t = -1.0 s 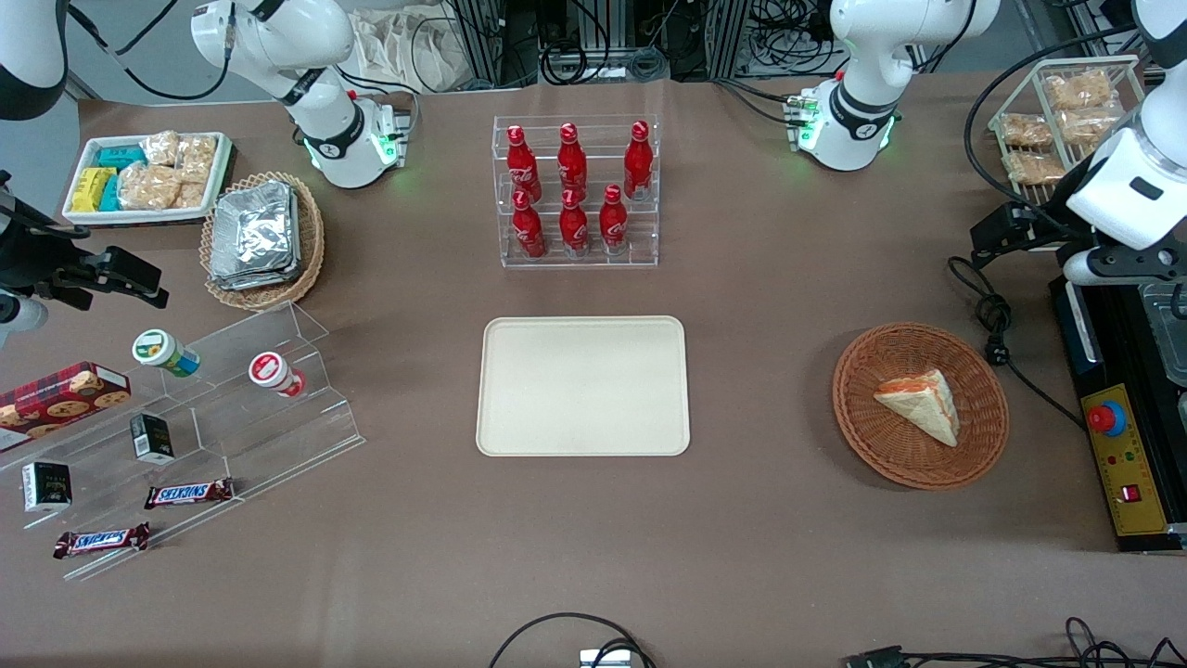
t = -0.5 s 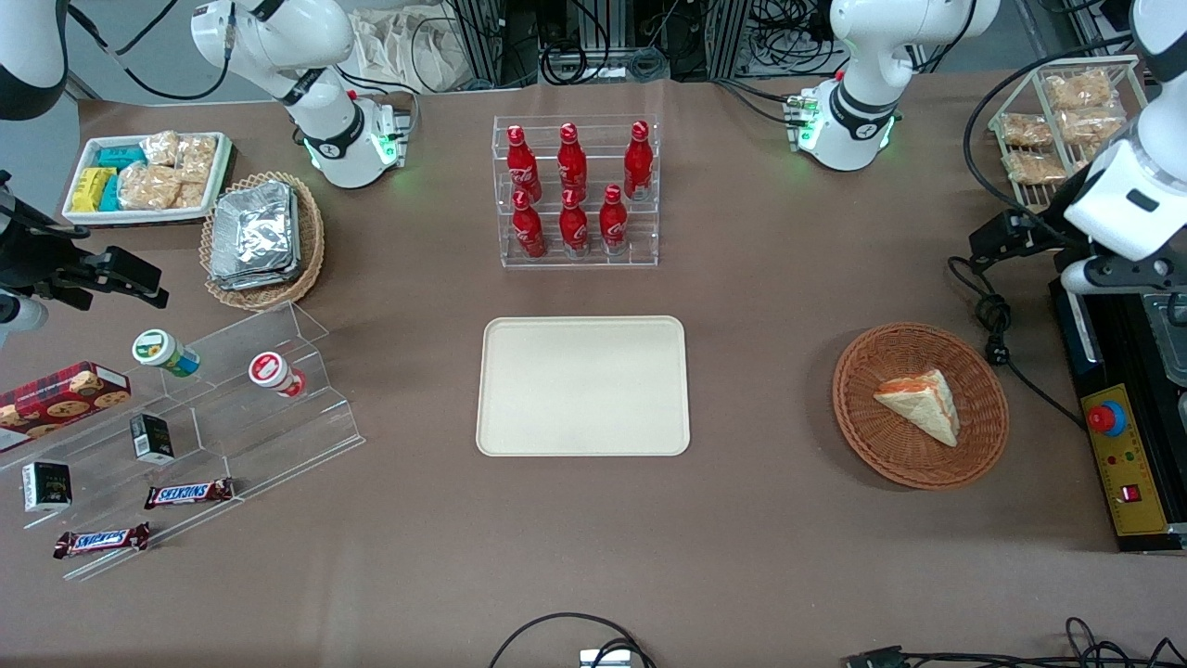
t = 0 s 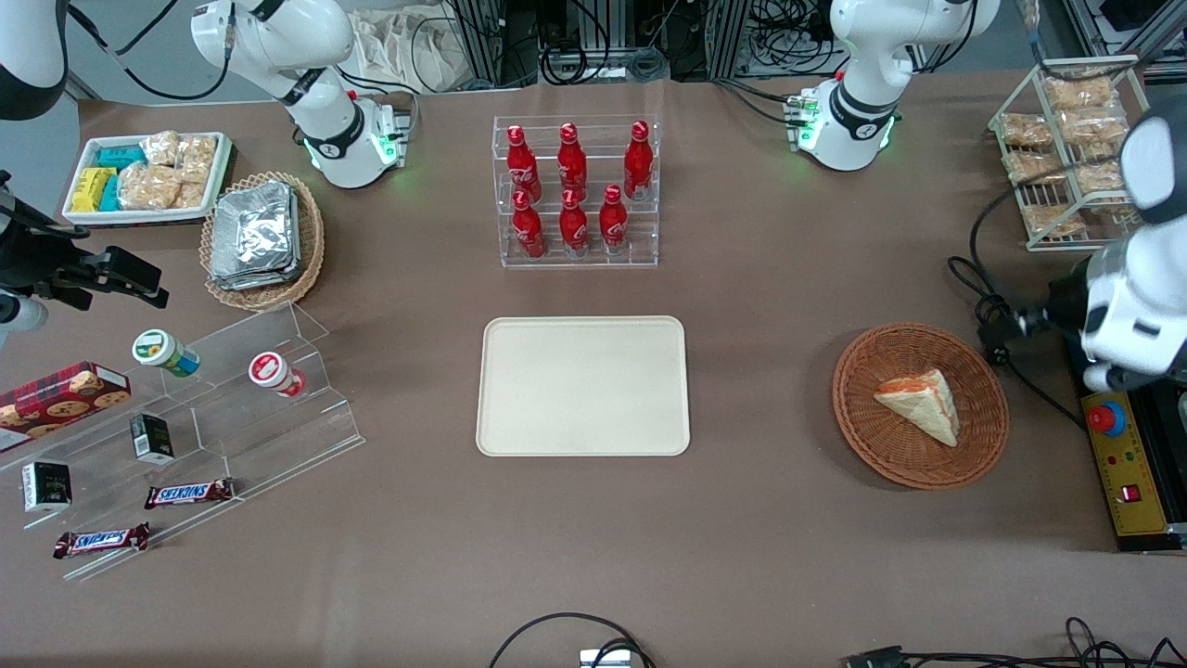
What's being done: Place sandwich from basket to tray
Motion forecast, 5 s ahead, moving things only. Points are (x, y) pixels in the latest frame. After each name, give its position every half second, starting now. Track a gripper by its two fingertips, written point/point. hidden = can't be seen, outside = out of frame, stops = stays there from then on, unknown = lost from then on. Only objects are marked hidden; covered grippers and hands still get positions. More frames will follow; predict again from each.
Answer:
triangular sandwich: (922, 403) (922, 403) (922, 403) (922, 403) (924, 403) (920, 396) (868, 376) (758, 358) (684, 373) (666, 384) (666, 384)
gripper: (984, 339)/(1044, 314) (939, 420)/(971, 378) (925, 412)/(950, 370) (924, 408)/(942, 375) (922, 403)/(930, 388) (932, 389)/(938, 382) (894, 360)/(903, 356) (751, 324)/(760, 323) (674, 335)/(682, 334) (663, 366)/(675, 366) (647, 372)/(684, 371)

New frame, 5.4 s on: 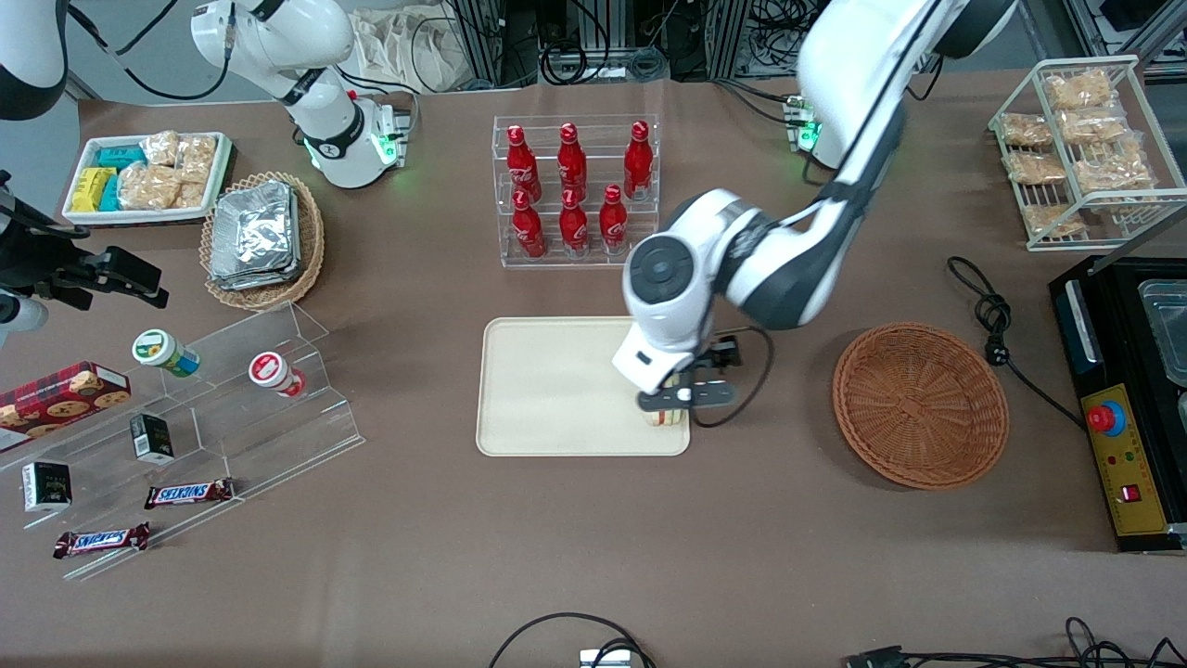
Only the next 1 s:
gripper: (664, 375)/(720, 370) (770, 364)/(836, 361) (869, 312)/(939, 313)

